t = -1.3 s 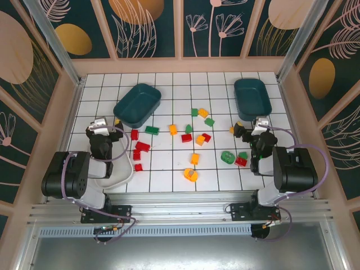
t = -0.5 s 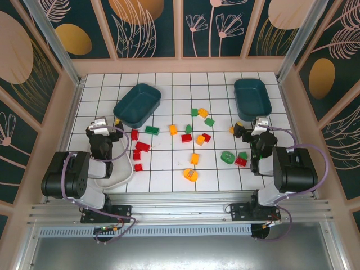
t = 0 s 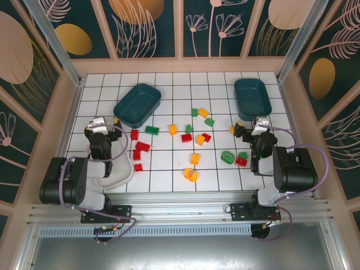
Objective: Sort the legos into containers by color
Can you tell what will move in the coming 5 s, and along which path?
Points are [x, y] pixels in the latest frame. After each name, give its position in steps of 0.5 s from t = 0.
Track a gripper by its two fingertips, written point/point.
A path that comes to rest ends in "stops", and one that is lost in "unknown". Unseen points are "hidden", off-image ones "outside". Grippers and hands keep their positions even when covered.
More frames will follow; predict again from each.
white container: [111, 161] [111, 161] [111, 161] [111, 161] [125, 138] [159, 120] [175, 109] [164, 101] [157, 97] stops
teal container: [137, 105] [137, 105] [137, 105] [137, 105] [137, 105] [137, 105] [137, 105] [128, 103] [123, 102] stops
robot's left gripper: [94, 124]/[114, 120] [80, 117]/[94, 103] [113, 152]/[124, 141] [123, 158]/[130, 154] [123, 150]/[123, 149] [174, 121]/[175, 121] [191, 111]/[192, 111] [176, 98]/[177, 98] [171, 97]/[172, 97] [169, 95]/[174, 93] [162, 92]/[166, 90]
robot's right gripper: [240, 122]/[258, 123] [237, 86]/[257, 90] [233, 108]/[244, 115] [229, 112]/[239, 118] [229, 112]/[239, 117] [234, 112]/[243, 118] [244, 111]/[253, 118] [243, 111]/[252, 117] [257, 94]/[272, 101] [261, 102]/[276, 107] [262, 106]/[266, 107]

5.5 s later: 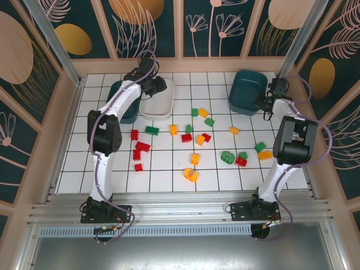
teal container: [247, 92] [220, 91] [192, 89] [187, 96] [186, 98] [191, 100] stops
square green lego: [195, 113] [194, 114] [194, 115] [193, 122] [193, 124] [195, 127] stops
yellow lego brick: [203, 113] [203, 113] [203, 114] [203, 117] [204, 118] [208, 120] stops
square green lego: [209, 122] [209, 122] [209, 122] [210, 123] [211, 124] [217, 126] stops
yellow lego brick: [234, 130] [234, 130] [234, 130] [234, 130] [234, 130] [234, 130] [234, 130] hidden hidden hidden [196, 106]
robot's left gripper: [158, 89]/[163, 87] [136, 103]/[142, 100] [129, 113]/[135, 109] [130, 114]/[136, 111] [130, 117]/[137, 113] [131, 116]/[140, 110] [135, 117]/[144, 112] [137, 121]/[145, 116] [131, 122]/[140, 116] [126, 133]/[136, 127] [126, 139]/[137, 134]
robot's right gripper: [260, 103]/[261, 104] [218, 84]/[219, 84] [207, 97]/[208, 97] [202, 105]/[203, 105] [200, 108]/[205, 108] [220, 101]/[229, 104] [230, 126]/[242, 129] [230, 127]/[239, 131] [229, 127]/[236, 130] [197, 95]/[204, 96] [190, 94]/[202, 95]

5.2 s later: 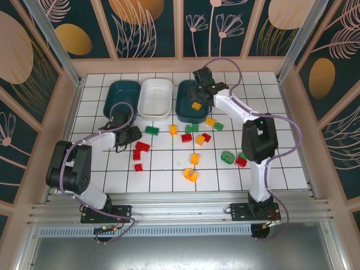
long green lego: [152, 130] [152, 130] [152, 130] [152, 130] [152, 130] hidden hidden hidden hidden [125, 109] [125, 109]
robot's left gripper: [127, 139]/[137, 135] [130, 136]/[136, 133] [133, 130]/[138, 128] [150, 101]/[156, 99] [146, 112]/[160, 110] [144, 129]/[161, 129] [146, 130]/[159, 131] [147, 127]/[158, 128] [127, 101]/[138, 98] [113, 106]/[128, 98] [106, 101]/[123, 92]
robot's right gripper: [192, 94]/[205, 95] [199, 109]/[211, 110] [202, 112]/[213, 114] [207, 120]/[218, 121] [211, 119]/[224, 121] [212, 118]/[225, 120] [214, 120]/[227, 122] [215, 119]/[228, 122] [210, 116]/[221, 118] [207, 109]/[214, 111] [206, 109]/[209, 110]

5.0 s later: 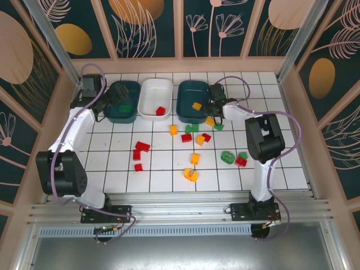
yellow lego brick: [173, 130] [173, 130] [173, 130] [173, 130] hidden hidden hidden [186, 113] stops
robot's left gripper: [106, 102]/[123, 92] [107, 108]/[123, 98] [115, 121]/[127, 110] [121, 135]/[130, 124] [123, 141]/[132, 130] [124, 138]/[133, 127] [138, 136]/[149, 128] [139, 138]/[153, 132] [133, 145]/[152, 144] [136, 146]/[151, 146] [138, 145]/[150, 146]
robot's right gripper: [206, 109]/[209, 110] [200, 109]/[205, 110] [198, 104]/[209, 105] [171, 126]/[183, 125] [171, 127]/[176, 126] [169, 123]/[173, 122] [188, 99]/[193, 99] [188, 101]/[199, 102] [188, 114]/[200, 115] [189, 113]/[201, 114] [191, 113]/[203, 114]

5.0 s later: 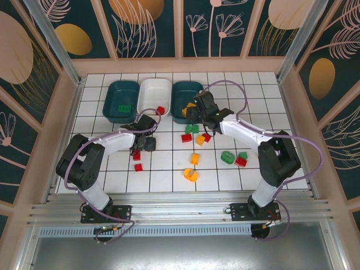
small rounded green lego: [188, 129] [188, 129] [188, 129] [188, 129] hidden hidden hidden hidden hidden [121, 113] [118, 113]
robot's left gripper: [138, 145]/[150, 146] [147, 110]/[160, 110] [149, 110]/[162, 108] [144, 105]/[161, 102] [131, 126]/[147, 118] [132, 124]/[148, 116] [118, 129]/[133, 118] [111, 148]/[123, 134] [112, 148]/[125, 135] [115, 148]/[127, 135] [124, 151]/[138, 141]
robot's right gripper: [191, 113]/[203, 114] [196, 114]/[208, 115] [204, 119]/[217, 120] [193, 128]/[202, 127] [185, 128]/[194, 128] [184, 130]/[189, 129] [167, 126]/[172, 125] [137, 119]/[141, 118] [129, 115]/[133, 114] [125, 111]/[134, 108] [146, 104]/[157, 102]

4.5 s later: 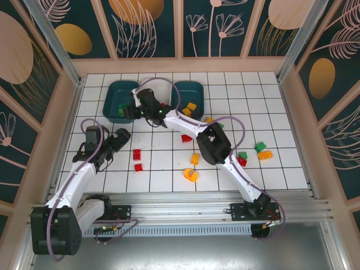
red lego brick: [137, 155] [137, 155] [137, 155] hidden hidden hidden [147, 107] stops
robot's left gripper: [115, 148]/[127, 135] [124, 151]/[138, 141] [132, 154]/[146, 150] [134, 155]/[141, 154] [147, 114]/[151, 114] [152, 103]/[156, 101] [142, 104]/[160, 99] [126, 119]/[144, 113] [120, 119]/[138, 113] [127, 132]/[144, 126] [131, 145]/[144, 138]
robot's right gripper: [125, 111]/[134, 108] [147, 104]/[157, 102] [174, 127]/[184, 127] [188, 120]/[198, 121] [204, 122]/[214, 124] [202, 134]/[215, 137] [195, 136]/[207, 139] [195, 136]/[203, 139] [195, 136]/[200, 137] [187, 106]/[193, 107] [190, 99]/[195, 99]

